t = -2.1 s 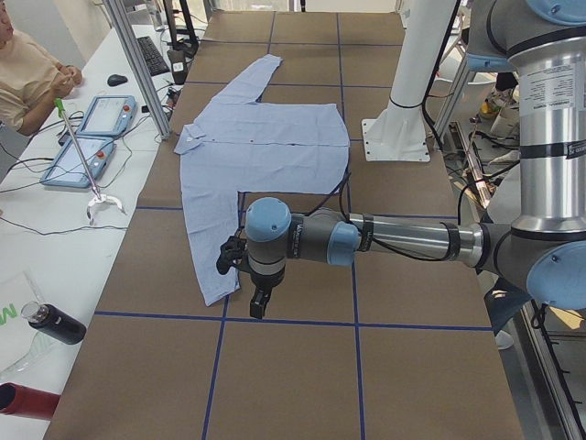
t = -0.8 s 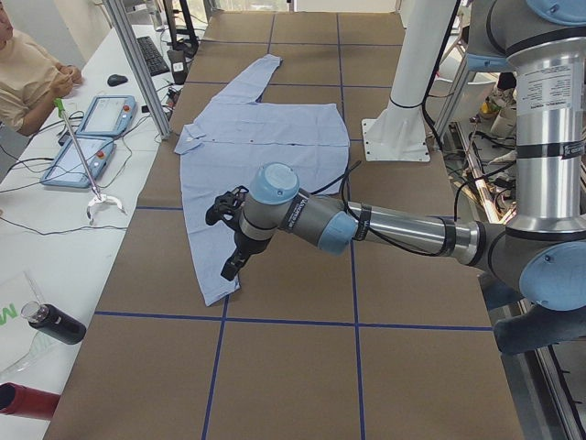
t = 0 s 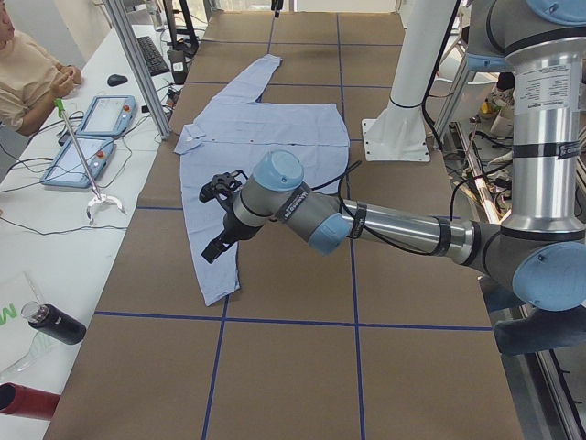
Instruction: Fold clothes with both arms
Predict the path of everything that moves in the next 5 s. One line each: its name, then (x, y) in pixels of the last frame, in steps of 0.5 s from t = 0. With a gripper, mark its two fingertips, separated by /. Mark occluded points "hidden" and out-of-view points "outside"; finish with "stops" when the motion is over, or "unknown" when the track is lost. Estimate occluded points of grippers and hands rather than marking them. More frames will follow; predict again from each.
robot's right gripper: (277, 19)/(274, 12) (274, 48)/(274, 41) (275, 54)/(277, 48) (278, 58)/(279, 53) (279, 60)/(280, 55) (279, 60)/(280, 55) (280, 60)/(280, 57) (278, 58)/(278, 58) (264, 58)/(264, 58) (250, 83)/(250, 83) (238, 106)/(238, 106)

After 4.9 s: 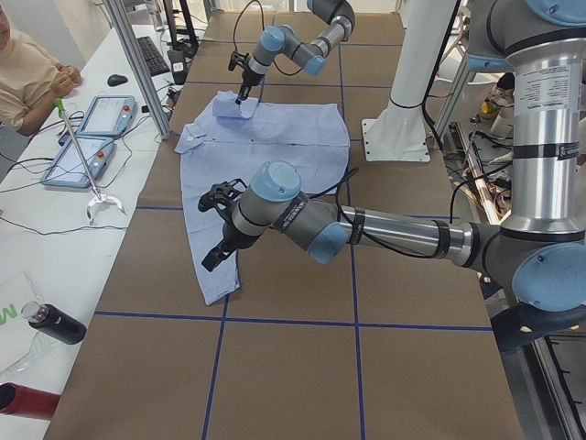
robot's left gripper: (209, 268)/(234, 247) (210, 274)/(234, 252) (209, 281)/(234, 260) (208, 286)/(231, 263) (208, 301)/(226, 273) (218, 302)/(230, 273) (220, 301)/(228, 273) (225, 296)/(231, 272) (224, 296)/(228, 277) (226, 294)/(230, 278) (228, 290)/(230, 281)
robot's right gripper: (238, 103)/(238, 103) (238, 128)/(238, 128) (240, 144)/(241, 136) (238, 144)/(241, 128) (236, 110)/(238, 97) (249, 60)/(247, 48) (266, 31)/(262, 20) (270, 26)/(265, 16) stops

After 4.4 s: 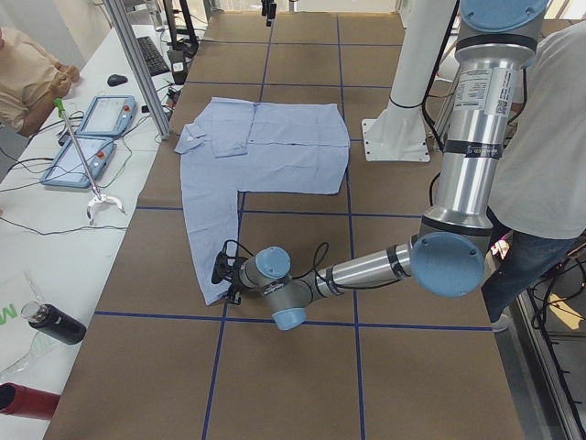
light blue shirt: (251, 167) (251, 165) (252, 164) (253, 161) (255, 156) (258, 152) (260, 149) stops
robot's left gripper: (226, 295)/(230, 277) (228, 293)/(231, 280) (229, 273)/(229, 273) (219, 235)/(219, 234) (206, 178)/(206, 177) (218, 134)/(218, 134) (231, 103)/(231, 103) (243, 100)/(243, 99) (257, 106)/(258, 101) (263, 111)/(267, 95) (279, 130)/(288, 114)
robot's right gripper: (269, 26)/(265, 16) (269, 26)/(265, 16) (269, 26)/(265, 16) (270, 26)/(265, 16) (270, 26)/(265, 16) (269, 26)/(265, 16) (269, 26)/(265, 16) (269, 26)/(265, 16) (270, 26)/(266, 16) (270, 32)/(268, 23) (288, 62)/(289, 53)

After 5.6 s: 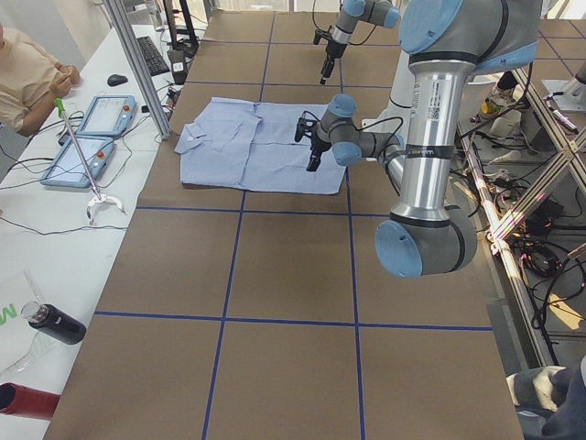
robot's left gripper: (309, 170)/(312, 151) (326, 188)/(326, 169) (326, 194)/(326, 178) (328, 194)/(327, 181) (330, 195)/(328, 183) (329, 191)/(329, 187) (329, 188)/(329, 187) (328, 181)/(328, 181) stops
robot's right gripper: (322, 84)/(323, 75) (325, 84)/(326, 75) (325, 84)/(326, 75) (325, 84)/(326, 75) (325, 84)/(326, 75) (325, 84)/(326, 75) (326, 85)/(327, 76) (329, 88)/(331, 81) (330, 94)/(333, 89) (330, 96)/(332, 93) (331, 101)/(332, 99)

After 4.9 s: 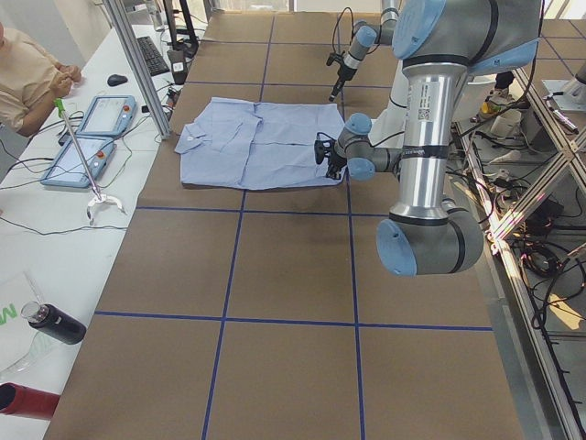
light blue shirt: (262, 146) (262, 146) (262, 146) (262, 146) (262, 146) (262, 145) (263, 144) (272, 140) (285, 135) (284, 139) (278, 141)
robot's left gripper: (328, 177)/(328, 176) (328, 177)/(328, 177) (327, 177)/(327, 177) (327, 177)/(327, 177) (327, 177)/(327, 177) (327, 178)/(327, 177) (327, 176)/(327, 175) (338, 156)/(338, 155) (361, 127)/(361, 126) (319, 139)/(319, 139) (279, 137)/(279, 137)
robot's right gripper: (331, 101)/(332, 98) (333, 103)/(334, 101) (334, 105)/(336, 102) (336, 106)/(337, 103) (337, 107)/(338, 104) (337, 106)/(337, 104) (336, 100)/(336, 100) (347, 77)/(347, 77) (352, 56)/(352, 56) (332, 57)/(332, 57) (304, 57)/(305, 57)

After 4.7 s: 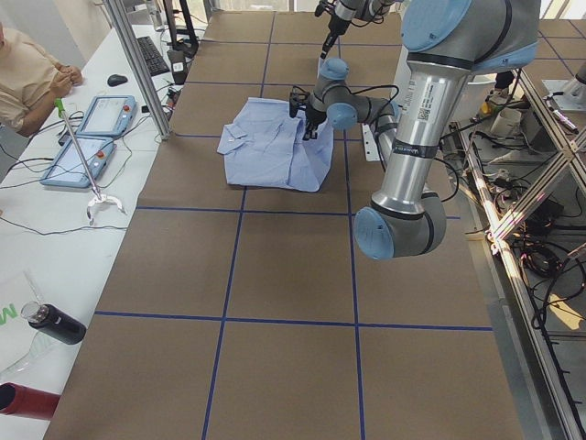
light blue shirt: (282, 141) (276, 142) (270, 142) stops
robot's left gripper: (304, 140)/(304, 139) (271, 137)/(271, 137) (251, 151)/(251, 151) (238, 175)/(238, 175) (236, 179)/(236, 178) (232, 172)/(238, 160) (247, 164)/(257, 146) (266, 173)/(274, 155) (286, 180)/(291, 161) (290, 189)/(295, 171) (291, 193)/(296, 175)
robot's right gripper: (322, 58)/(322, 58) (296, 61)/(296, 61) (273, 75)/(273, 75) (265, 88)/(265, 88) (263, 90)/(263, 90) (258, 87)/(261, 81) (259, 79)/(262, 68) (263, 76)/(266, 66) stops

